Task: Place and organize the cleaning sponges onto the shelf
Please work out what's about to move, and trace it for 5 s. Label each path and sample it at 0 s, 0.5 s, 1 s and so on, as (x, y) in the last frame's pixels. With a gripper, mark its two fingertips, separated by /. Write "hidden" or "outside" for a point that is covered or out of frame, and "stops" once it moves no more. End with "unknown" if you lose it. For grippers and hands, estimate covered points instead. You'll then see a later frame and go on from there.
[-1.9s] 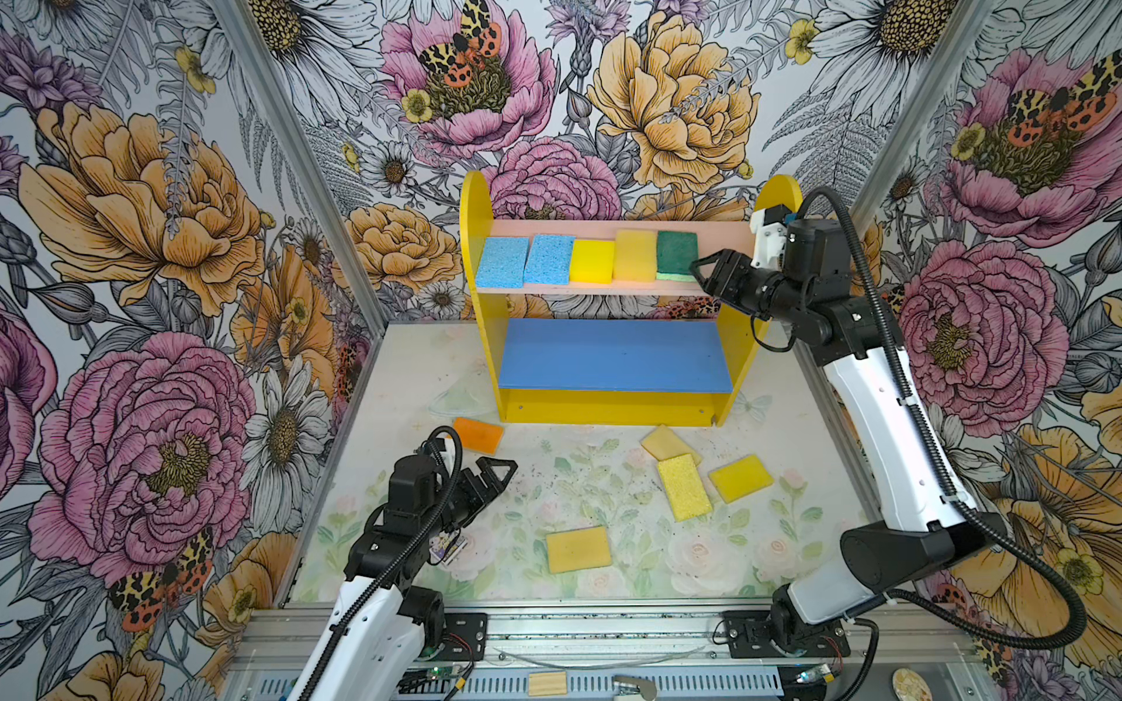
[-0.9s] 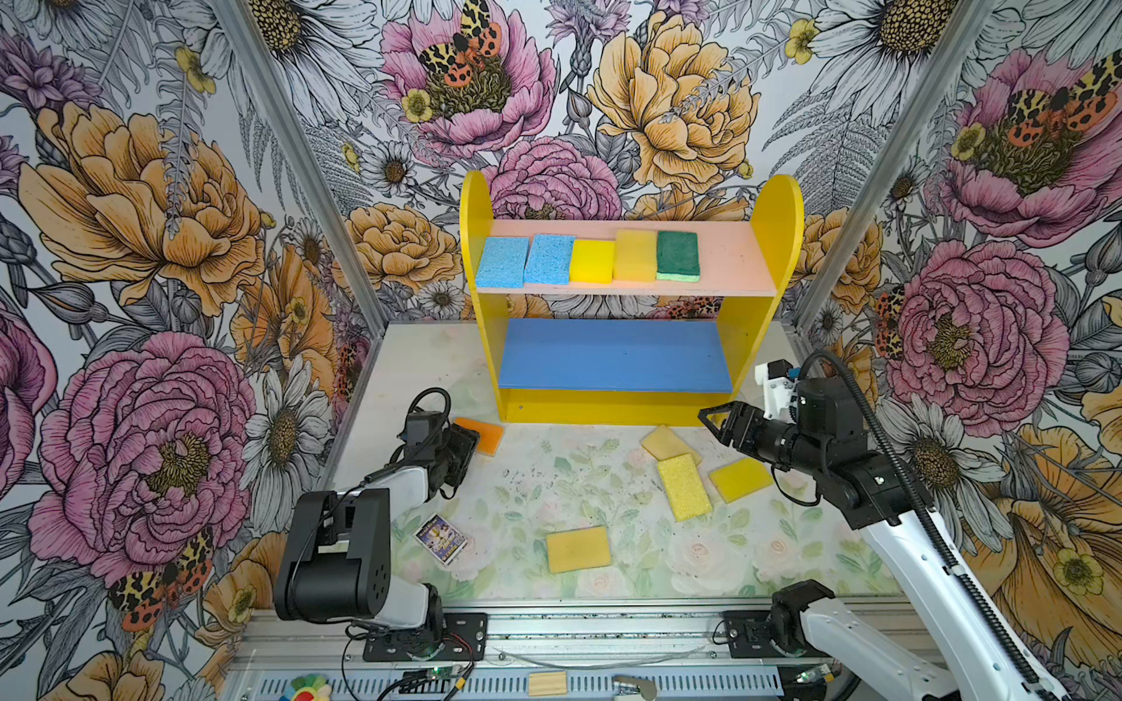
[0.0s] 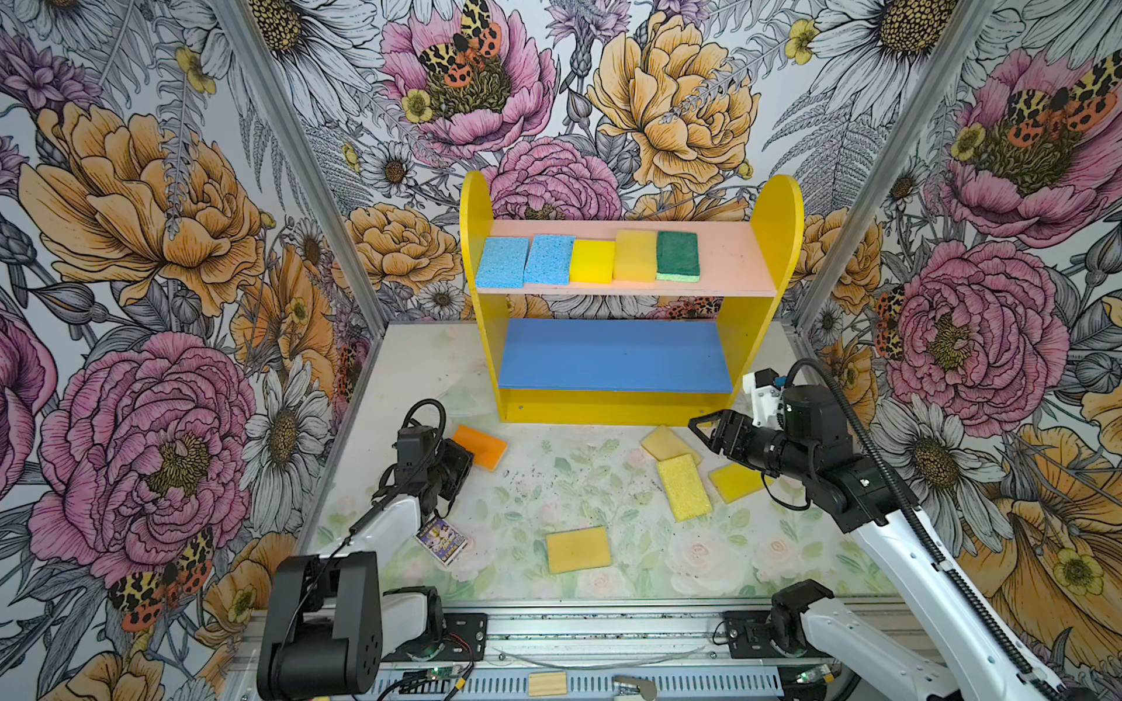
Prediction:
orange sponge: (479, 447) (561, 473) (570, 471) (570, 470) (570, 468) (564, 437) (545, 387) (522, 365) stops
robot's left gripper: (471, 456)/(472, 455) (546, 477)/(549, 476) (557, 474)/(558, 474) (558, 473)/(559, 472) (557, 472)/(558, 471) (488, 444)/(513, 428) (451, 453)/(487, 438) stops
robot's right gripper: (690, 423)/(711, 433) (631, 453)/(652, 456) (595, 476)/(615, 473) (581, 491)/(597, 487) (584, 490)/(586, 489) (578, 464)/(579, 464) (552, 410)/(553, 410) (530, 383)/(530, 383) (530, 378)/(530, 379) (523, 370)/(529, 373) (525, 368)/(538, 374)

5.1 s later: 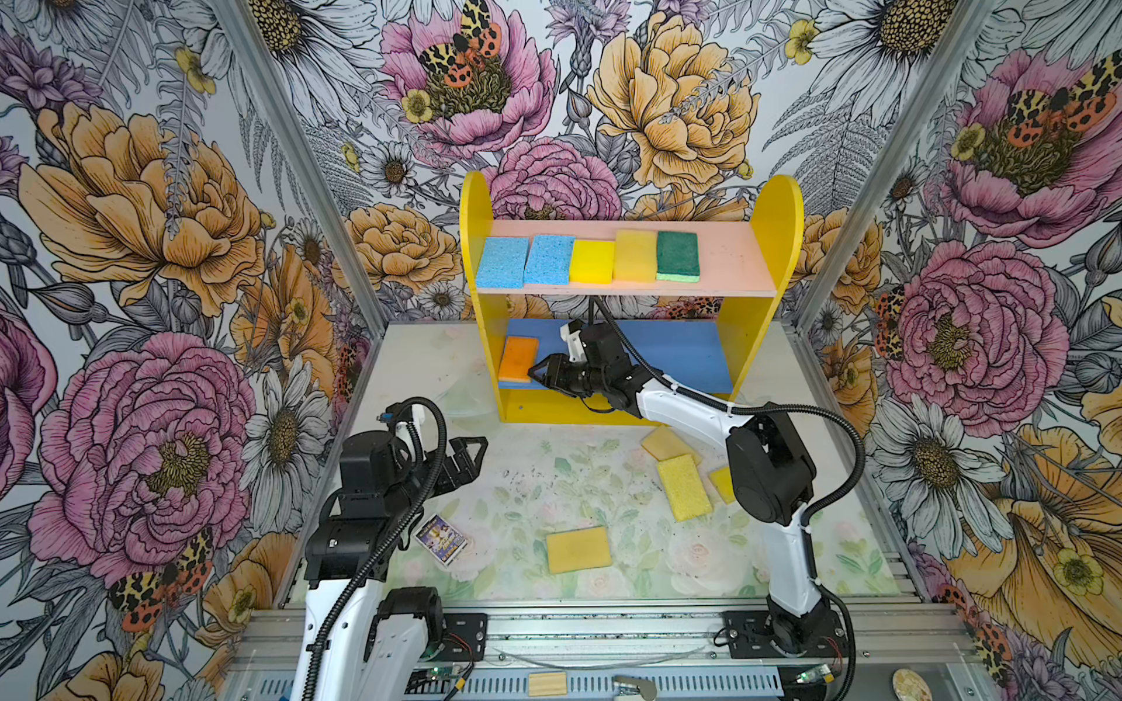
pale yellow porous sponge: (684, 485) (684, 485) (684, 485) (684, 485) (684, 487) (620, 464) (577, 459) (565, 460) (563, 463) (560, 461) (572, 422)
robot's left gripper: (447, 456)/(486, 441) (500, 471)/(538, 468) (599, 499)/(636, 497) (655, 482)/(681, 477) (670, 479)/(678, 478) (614, 458)/(620, 456) (556, 449)/(561, 446) (553, 450)/(557, 448) (549, 453)/(553, 451) (537, 451)/(546, 443) (473, 428)/(499, 415)
robot's right gripper: (530, 371)/(543, 376) (581, 417)/(596, 422) (682, 450)/(701, 462) (700, 441)/(717, 454) (706, 441)/(721, 456) (701, 445)/(716, 459) (636, 454)/(653, 460) (592, 469)/(608, 470) (579, 478)/(590, 477) (579, 477)/(579, 477) (595, 435)/(596, 435)

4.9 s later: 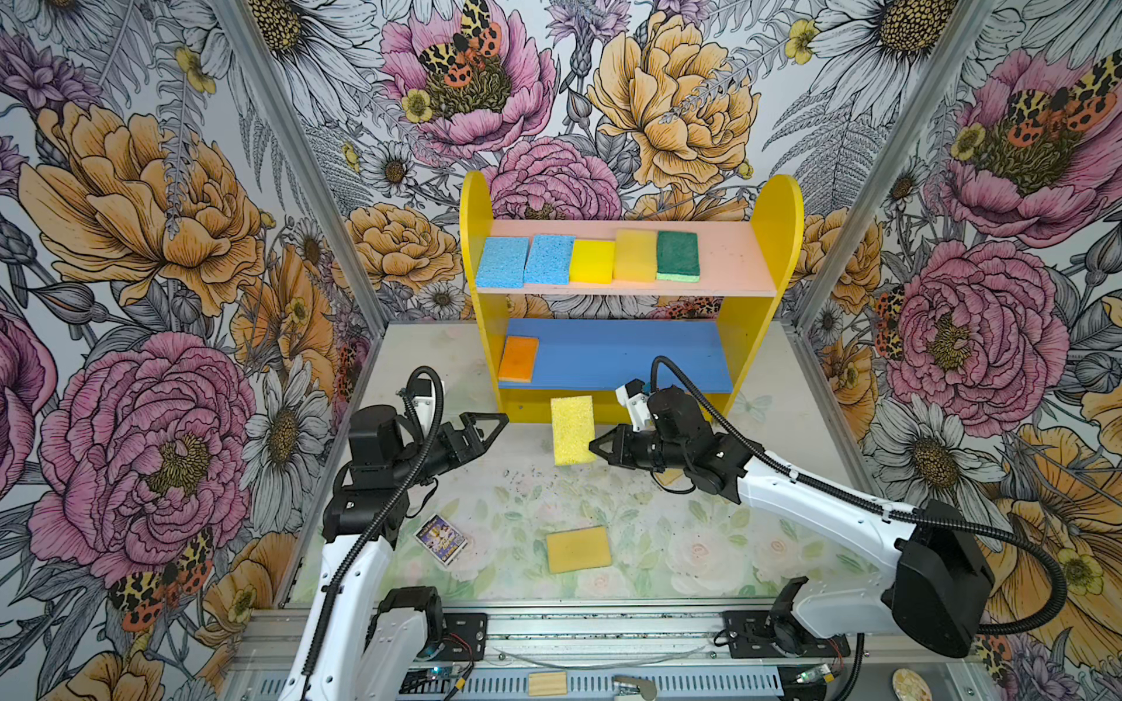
pale yellow porous sponge: (573, 429) (565, 377) (556, 357) stops
robot's left gripper: (483, 432)/(507, 419) (457, 441)/(488, 428) (458, 441)/(490, 430) (459, 442)/(492, 430) (460, 442)/(492, 431) (460, 442)/(492, 431) (465, 443)/(497, 433) (497, 454)/(529, 452) (576, 497)/(607, 492) (641, 474)/(664, 468) (649, 472)/(665, 467)
robot's right gripper: (591, 446)/(591, 446) (581, 382)/(581, 382) (568, 371)/(569, 372) (569, 368)/(570, 368) (563, 370)/(565, 371) (559, 364)/(570, 371) (572, 371)/(584, 378) (623, 420)/(637, 427) (661, 459)/(678, 469) (690, 455)/(705, 467) (693, 459)/(707, 473)

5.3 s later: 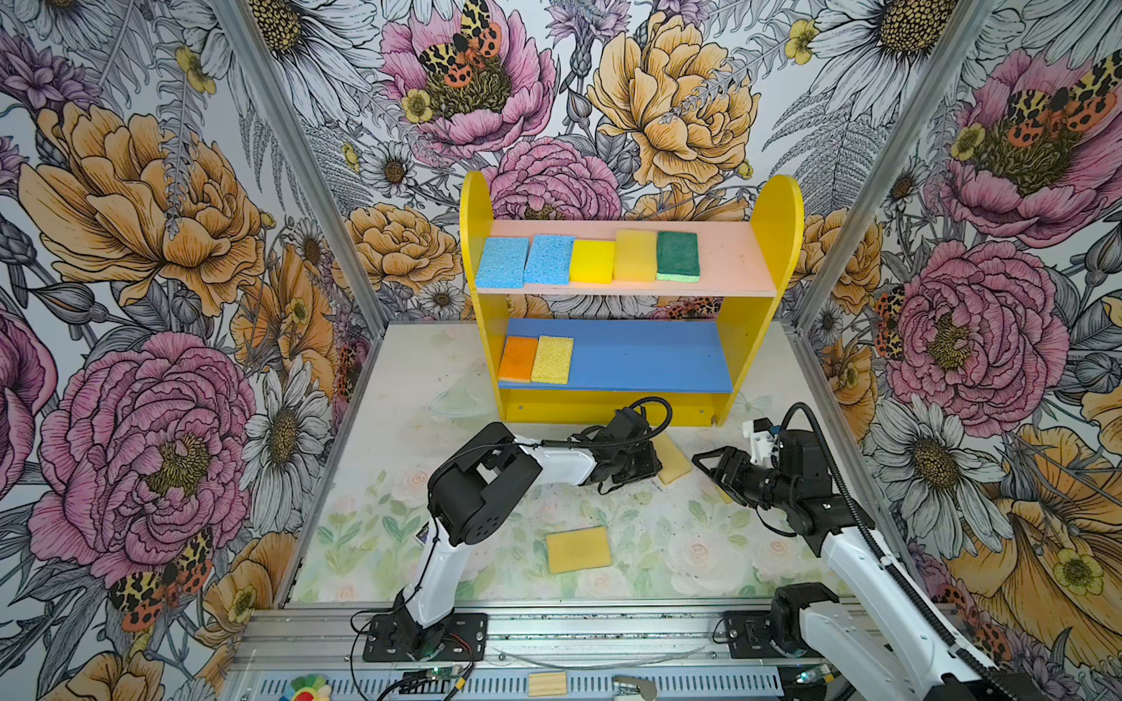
tan and orange sponge: (666, 457) (652, 475) (648, 465) (644, 455) (640, 445) (625, 447) (617, 449) hidden (581, 447) (562, 443) (562, 442)
robot's left gripper: (655, 468)/(662, 466) (643, 487)/(644, 486) (637, 474)/(638, 474) (641, 467)/(641, 467) (629, 471)/(634, 466) (595, 456)/(606, 447) (601, 455)/(615, 443) (603, 448)/(609, 443) (569, 434)/(570, 433) (554, 437)/(555, 436) (554, 435)/(555, 434)
robot's right gripper: (694, 458)/(708, 472) (695, 459)/(710, 474) (681, 444)/(694, 456) (652, 452)/(664, 460) (652, 452)/(654, 453) (643, 461)/(645, 460) (625, 464)/(628, 461) (612, 470)/(617, 464) (624, 438)/(650, 428) (600, 444)/(613, 446) (584, 451)/(593, 453)

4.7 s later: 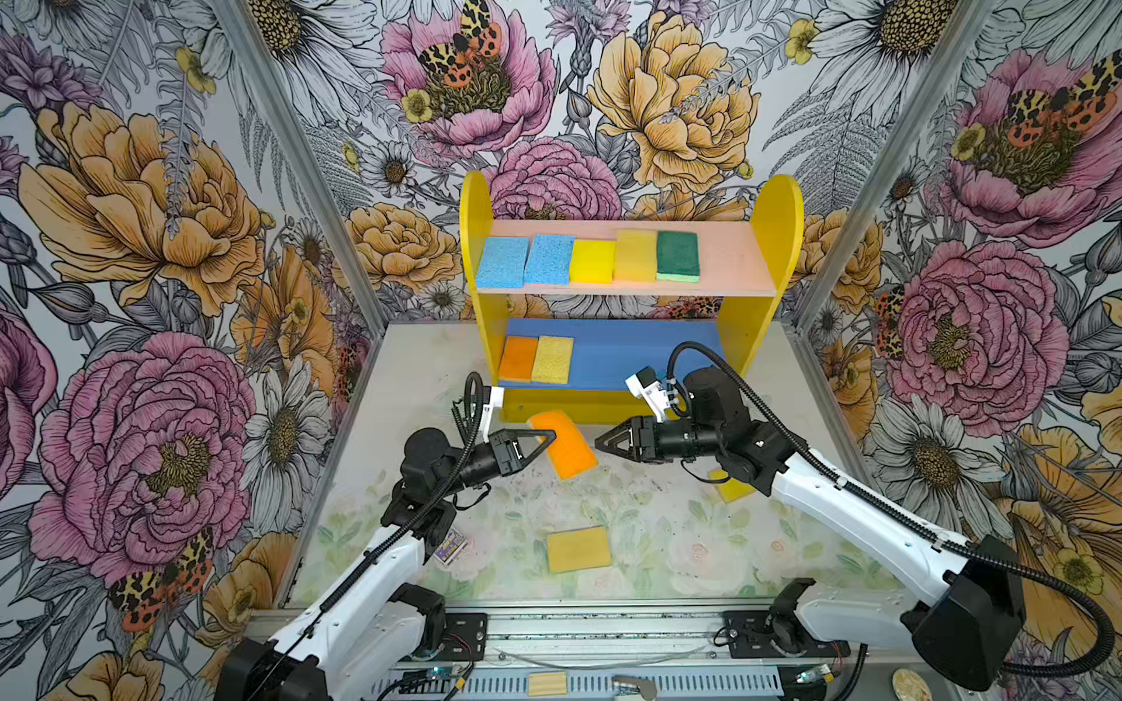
tan and orange sponge: (563, 443) (561, 442) (560, 439) (589, 397) (596, 363) (592, 357) stops
robot's left gripper: (554, 435)/(555, 435) (554, 434)/(554, 434) (550, 435)/(553, 433) (490, 429)/(512, 422) (473, 459)/(504, 446) (473, 462)/(505, 448) (474, 463)/(505, 449) (476, 463)/(507, 450) (536, 508)/(576, 513) (580, 501)/(603, 550) (578, 515)/(590, 564)
robot's right gripper: (595, 445)/(607, 447) (581, 453)/(587, 454) (582, 452)/(582, 452) (616, 406)/(616, 407) (607, 372)/(607, 373) (603, 368)/(603, 368) (598, 365)/(604, 368) (600, 367)/(610, 374) (639, 420)/(655, 429) (669, 433)/(685, 444) (680, 434)/(696, 447)

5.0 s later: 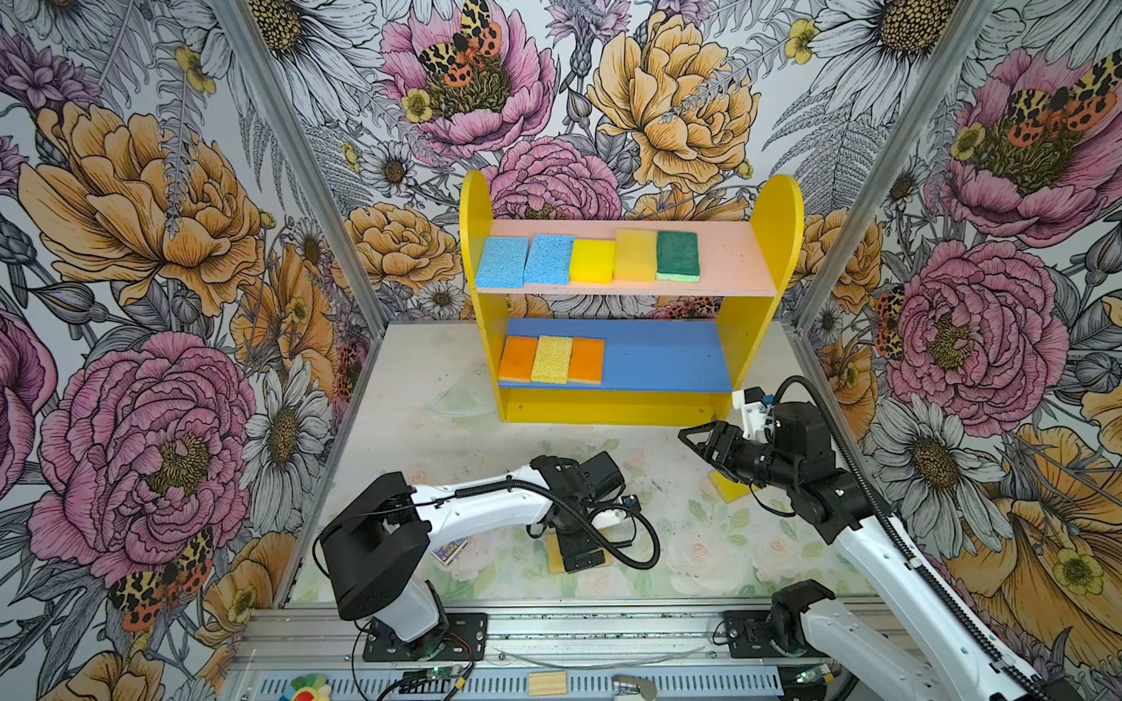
yellow and green sponge: (579, 549) (579, 536) (580, 523) (580, 510) (583, 414) (594, 396) (591, 393) (587, 387) (606, 390) (624, 392) (628, 380)
robot's left gripper: (578, 516)/(590, 565) (573, 523)/(584, 569) (578, 525)/(589, 558) (579, 493)/(595, 514) (578, 408)/(585, 407) (602, 392)/(597, 392) (602, 385)/(594, 389) (599, 380)/(590, 385) (589, 375)/(576, 384) (499, 379)/(512, 382) (459, 430)/(500, 430)
robot's right gripper: (680, 434)/(696, 447) (681, 433)/(698, 447) (683, 432)/(699, 446) (684, 431)/(700, 445) (666, 430)/(679, 442) (627, 410)/(630, 423) (597, 411)/(594, 425) (593, 412)/(589, 420) (596, 416)/(596, 417) (641, 417)/(641, 417) (636, 391)/(636, 392)

